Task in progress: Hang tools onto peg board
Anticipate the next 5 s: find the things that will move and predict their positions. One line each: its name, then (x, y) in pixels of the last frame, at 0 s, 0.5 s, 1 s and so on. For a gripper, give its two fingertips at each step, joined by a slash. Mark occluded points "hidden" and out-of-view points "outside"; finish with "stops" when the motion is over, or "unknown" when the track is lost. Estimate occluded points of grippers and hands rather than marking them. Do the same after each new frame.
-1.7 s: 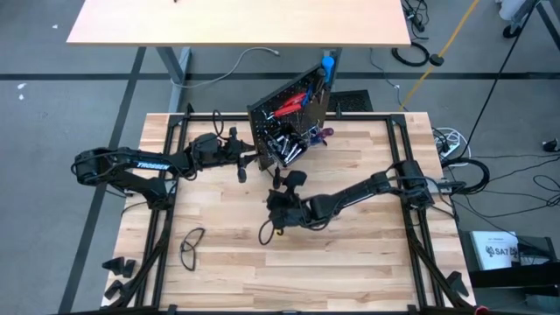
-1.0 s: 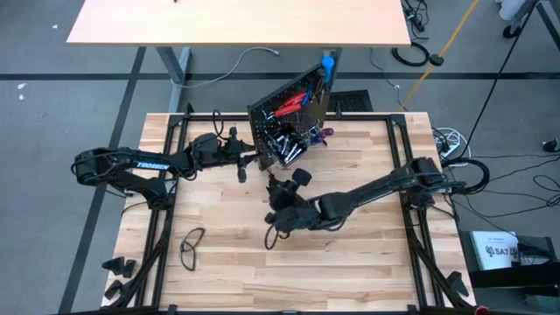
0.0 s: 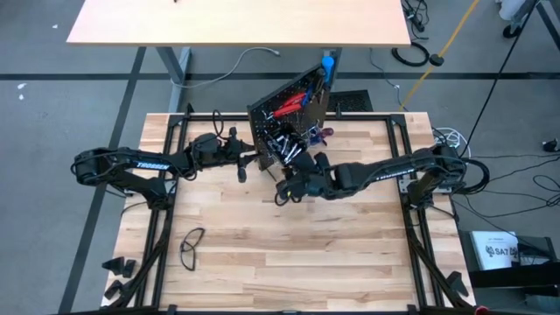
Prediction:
black-handled screwdriver: (287, 171) (286, 169) (285, 166) (283, 164) (282, 162) stops
robot's right gripper: (285, 170)/(290, 166) (284, 165)/(289, 161) (284, 157)/(289, 154) (281, 158)/(287, 155) (282, 158)/(287, 154) (281, 154)/(286, 150) stops

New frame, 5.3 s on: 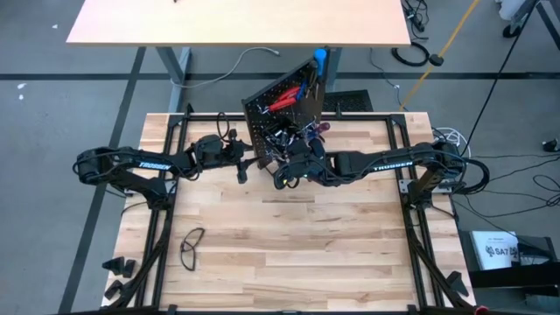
robot's right gripper: (278, 156)/(287, 149) (276, 177)/(283, 167) (292, 203)/(298, 192) (294, 198)/(301, 188) (288, 185)/(297, 178) (280, 177)/(286, 172) (281, 175)/(287, 171) (280, 171)/(285, 168) stops

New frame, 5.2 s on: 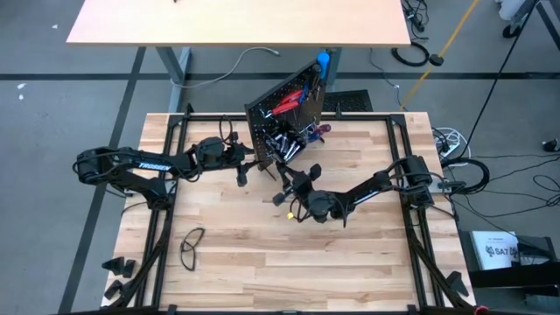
black-handled screwdriver: (280, 166) (277, 165) (275, 169) (290, 178) (299, 184) (299, 183) (299, 184) (294, 192) (287, 183) (282, 179) (280, 179)
robot's left gripper: (260, 153)/(262, 162) (260, 154)/(262, 163) (258, 159)/(259, 168) (251, 173)/(252, 181) (258, 178)/(259, 187) (259, 175)/(260, 183) (264, 185)/(263, 194) (266, 191)/(264, 199) (260, 183)/(259, 192) (283, 184)/(283, 194) (284, 178)/(285, 187)
robot's right gripper: (279, 167)/(283, 165) (276, 164)/(279, 162) (274, 165)/(277, 163) (276, 190)/(279, 187) (299, 198)/(306, 194) (293, 192)/(304, 187) (304, 192)/(307, 191) (306, 200)/(306, 199) (291, 189)/(292, 188) (286, 189)/(286, 188) (286, 188)/(286, 187)

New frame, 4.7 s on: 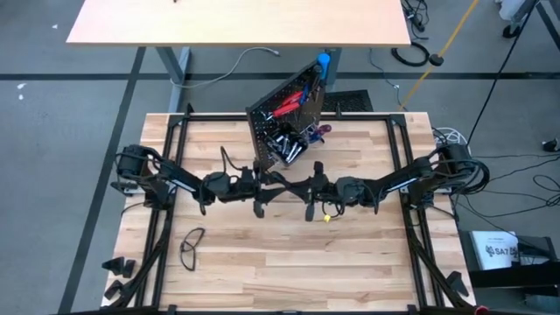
black-handled screwdriver: (280, 179) (280, 179) (277, 174) (274, 168) (270, 162) (271, 160) (272, 158) (274, 157) (275, 156) stops
robot's left gripper: (285, 181)/(286, 190) (284, 177)/(285, 186) (289, 181)/(289, 186) (286, 184)/(287, 190) (270, 158)/(273, 163) (274, 157)/(277, 161) (273, 155)/(277, 159) (273, 153)/(276, 157) (273, 152)/(276, 156) (277, 153)/(280, 157) (274, 150)/(280, 159)
robot's right gripper: (286, 187)/(286, 186) (286, 188)/(286, 187) (286, 189)/(286, 188) (289, 190)/(290, 183) (301, 185)/(303, 177) stops

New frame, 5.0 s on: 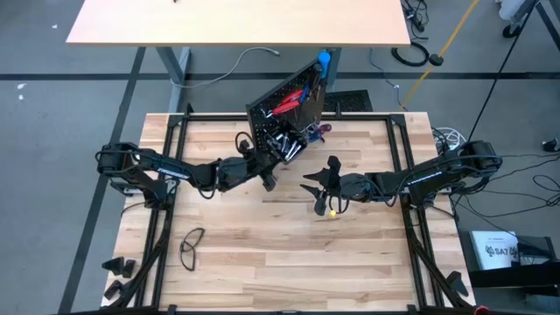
black pegboard with tools: (287, 115) (286, 113) (285, 112) (281, 109) stops
black-handled screwdriver: (277, 152) (272, 151) (267, 149) (260, 144) (255, 140) stops
robot's left gripper: (274, 150)/(280, 159) (272, 155)/(278, 165) (262, 154)/(268, 164) (251, 143)/(258, 151) (250, 146)/(258, 155) (242, 179)/(246, 189) (202, 218)/(207, 227) (189, 220)/(194, 229) (192, 222)/(197, 232) (195, 220)/(198, 227) (199, 219)/(200, 220)

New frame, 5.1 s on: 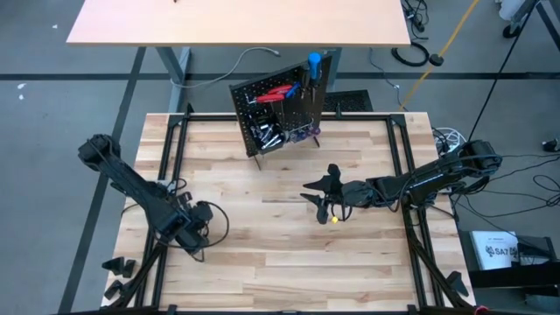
black-framed glasses: (199, 240) (229, 214) (244, 198) (253, 189) (257, 188) (257, 187) (254, 190) (251, 194) (250, 190) (251, 183) (247, 188)
robot's left gripper: (203, 217)/(203, 218) (233, 189)/(234, 190) (248, 164)/(249, 165) (254, 168)/(254, 169) (255, 168)/(256, 169) (255, 165)/(257, 167) (257, 167)/(262, 175) (248, 166)/(255, 178) (217, 168)/(225, 180) (217, 195)/(223, 204) (230, 180)/(238, 187)
robot's right gripper: (301, 194)/(303, 186) (297, 195)/(299, 188) (275, 204)/(276, 197) (264, 205)/(266, 197) (264, 206)/(267, 195) (265, 201)/(265, 200) (265, 202)/(266, 201) (266, 197)/(266, 197) (271, 187)/(271, 187) (276, 172)/(277, 172) (271, 182)/(271, 182)

